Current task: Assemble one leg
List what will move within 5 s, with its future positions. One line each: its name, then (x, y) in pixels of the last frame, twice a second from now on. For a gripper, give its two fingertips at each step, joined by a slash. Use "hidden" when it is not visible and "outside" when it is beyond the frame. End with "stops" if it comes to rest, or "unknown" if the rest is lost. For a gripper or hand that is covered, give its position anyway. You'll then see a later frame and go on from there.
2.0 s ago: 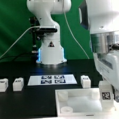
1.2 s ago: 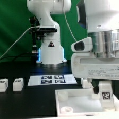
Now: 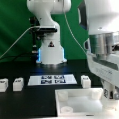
white table leg with tags: (109, 96) (109, 96) (109, 97) (109, 97) (110, 97) (110, 97) (110, 97) stops
gripper: (108, 94)/(114, 97) (113, 96)/(114, 99) (106, 93)/(118, 100) (100, 95)/outside (105, 95)/outside (108, 95)/(117, 97) (114, 97)/(116, 100) (106, 94)/outside (100, 94)/outside (100, 95)/outside (105, 94)/(115, 96)

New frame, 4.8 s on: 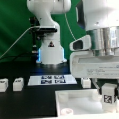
gripper: (105, 95)/(116, 95) (109, 94)/(115, 97) (112, 94)/(114, 98) (102, 93)/outside (98, 95)/outside (104, 95)/outside (109, 95)/(117, 98) (116, 96)/(115, 100) (113, 95)/(117, 102) (104, 95)/outside (102, 97)/outside

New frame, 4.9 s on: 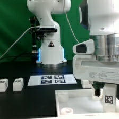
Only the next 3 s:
gripper: (100, 96)/outside (107, 97)/(116, 100) (111, 97)/(115, 102) (111, 97)/(111, 102) (112, 95)/(113, 103) outside outside

